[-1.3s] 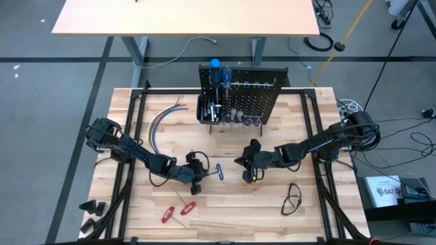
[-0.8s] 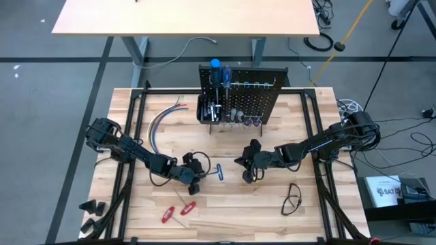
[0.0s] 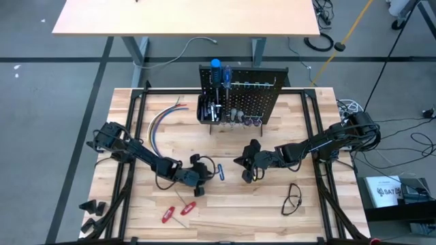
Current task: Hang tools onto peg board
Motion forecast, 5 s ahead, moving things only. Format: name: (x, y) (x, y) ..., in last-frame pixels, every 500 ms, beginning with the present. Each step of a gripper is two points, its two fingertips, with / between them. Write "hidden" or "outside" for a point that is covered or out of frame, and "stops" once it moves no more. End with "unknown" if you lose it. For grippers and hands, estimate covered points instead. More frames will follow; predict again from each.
blue T-handle hex key: (217, 172) (218, 172) (219, 171) (220, 171) (225, 172) (225, 173) (225, 171) (234, 161) (244, 143) (252, 110) (255, 92)
robot's left gripper: (209, 174)/(209, 178) (208, 175)/(208, 175) (211, 172)/(211, 172) (213, 172)/(213, 172) (220, 173)/(220, 173) (220, 173)/(220, 173) (220, 172)/(220, 172) (207, 161)/(207, 161) (197, 140)/(197, 140) (190, 125)/(190, 125) (182, 115)/(182, 115)
robot's right gripper: (233, 161)/(233, 161) (233, 161)/(233, 161) (234, 161)/(234, 161) (236, 166)/(236, 165) (226, 176)/(227, 169) (220, 177)/(220, 170) (220, 171)/(220, 171) (233, 161)/(233, 161) (238, 141)/(238, 141) (250, 105)/(250, 105) (250, 83)/(251, 83)

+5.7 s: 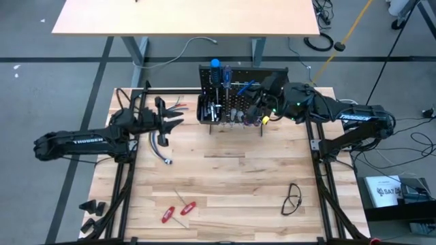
blue T-handle hex key: (245, 92) (242, 90) (240, 87) (239, 87) (239, 87) (238, 88) (237, 87) (238, 87) (241, 87) stops
robot's left gripper: (183, 114)/(184, 119) (183, 116)/(184, 125) (183, 116)/(184, 125) (183, 116)/(184, 125) (183, 116)/(184, 125) (183, 118)/(183, 127) stops

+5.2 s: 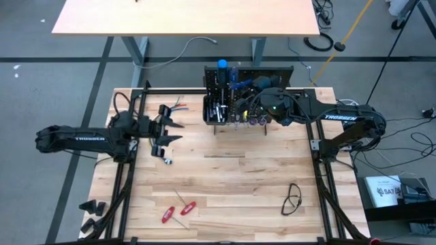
robot's left gripper: (184, 127)/(182, 136) (220, 113)/(220, 123) (231, 96)/(233, 106) (237, 95)/(238, 104) (236, 89)/(238, 98) (236, 90)/(238, 99) (235, 89)/(238, 98) (235, 89)/(238, 98) (236, 94)/(238, 103) (229, 106)/(230, 116) (203, 112)/(205, 121)

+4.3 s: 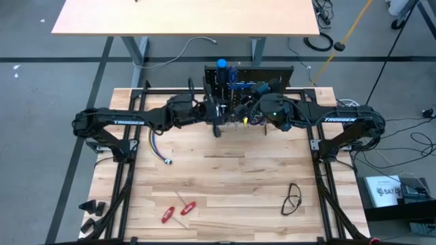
blue T-handle hex key: (240, 92) (240, 92) (241, 91) (241, 94) (242, 95) (244, 95) (245, 94) (247, 92) (247, 91) (247, 93) (244, 102)
robot's left gripper: (234, 101)/(236, 109) (211, 109)/(213, 119) (194, 112)/(197, 120) (195, 115)/(198, 124) stops
robot's right gripper: (238, 89)/(244, 84) (241, 86)/(247, 82) (240, 88)/(247, 84) (241, 90)/(248, 86) (241, 91)/(248, 87) (243, 92)/(250, 88) (246, 89)/(252, 86) (248, 87)/(251, 86) (249, 87)/(250, 86) (247, 90)/(248, 90) (250, 93)/(250, 93)

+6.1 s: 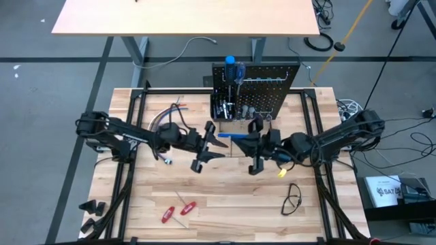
blue T-handle hex key: (232, 141) (227, 141) (226, 140) (223, 129) (242, 113) (257, 102) (258, 91) (254, 82) (253, 80) stops
robot's left gripper: (227, 147)/(224, 156) (229, 147)/(227, 156) (229, 150)/(229, 150) (227, 145)/(227, 145) (241, 125)/(241, 125) (250, 107)/(250, 107) (252, 106)/(252, 106) (248, 97)/(248, 97) (247, 93)/(247, 93) (245, 91)/(245, 91) (245, 90)/(245, 90)
robot's right gripper: (233, 136)/(233, 136) (227, 136)/(227, 136) (227, 136)/(227, 136) (229, 138)/(231, 131) (253, 141)/(255, 131) (269, 125)/(272, 118) (268, 127)/(271, 119) (268, 127)/(271, 119) (268, 127)/(271, 119) (267, 126)/(271, 119) (264, 125)/(267, 118)

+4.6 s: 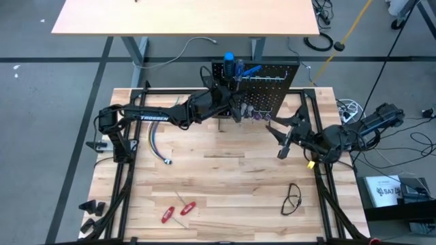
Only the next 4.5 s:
robot's left gripper: (245, 91)/(245, 91) (245, 91)/(245, 91) (245, 89)/(246, 91) (245, 89)/(246, 91) (241, 88)/(245, 93) (238, 87)/(242, 94) (233, 100)/(235, 108) (212, 131)/(212, 139) (189, 159)/(189, 167) (177, 191)/(173, 198)
robot's right gripper: (266, 125)/(270, 118) (264, 126)/(267, 119) (263, 126)/(267, 119) (263, 126)/(267, 119) (263, 127)/(267, 119) (263, 127)/(267, 119) (263, 127)/(267, 119) (263, 127)/(266, 120) (248, 145)/(250, 137) (239, 158)/(240, 150)

